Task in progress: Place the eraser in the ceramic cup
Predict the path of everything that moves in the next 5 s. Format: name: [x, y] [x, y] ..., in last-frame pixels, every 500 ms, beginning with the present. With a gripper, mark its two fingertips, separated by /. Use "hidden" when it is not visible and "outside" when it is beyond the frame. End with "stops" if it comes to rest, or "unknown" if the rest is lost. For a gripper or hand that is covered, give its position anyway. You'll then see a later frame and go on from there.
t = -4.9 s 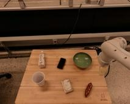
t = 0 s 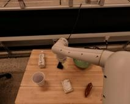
robot's right gripper: [66, 69]/[57, 60] [65, 70]/[55, 62] [61, 71]/[51, 64] [56, 71]/[48, 67] [50, 70]/[49, 69] [52, 70]/[51, 69] [50, 71]/[49, 70] [48, 71]/[47, 71] [45, 73]/[44, 72] [41, 74]/[40, 74] [37, 75]/[36, 75]

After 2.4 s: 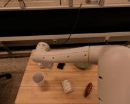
robot's right gripper: [51, 70]/[50, 70] [50, 71]/[49, 70] [48, 71]/[47, 71] [46, 72]/[45, 72] [42, 73]/[41, 73] [38, 75]/[37, 75] [39, 76]/[34, 76] [51, 67]/[37, 65] [60, 64]/[46, 61] [63, 68]/[50, 65] [64, 68]/[53, 65]

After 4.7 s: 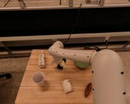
black eraser: [62, 63] [62, 63] [62, 63] [62, 63] [62, 63] [62, 63] [62, 64] [62, 64] [57, 60] [49, 62] [43, 66]
robot's right gripper: [64, 69]/[52, 66] [65, 67]/[54, 64] [66, 65]/[55, 62] [67, 64]/[56, 61] [67, 65]/[56, 62] [68, 66]/[56, 63] [65, 66]/[59, 65] [62, 65]/[62, 65] [58, 61]/[57, 61] [50, 63]/[49, 63] [42, 67]/[41, 67]

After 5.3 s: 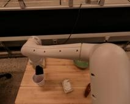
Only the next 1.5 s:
black eraser: [39, 68] [37, 73] [36, 75] [36, 76]
robot's right gripper: [39, 69]/[38, 70] [41, 74]/[32, 76] [44, 74]/[27, 78] [44, 74]/[28, 78]

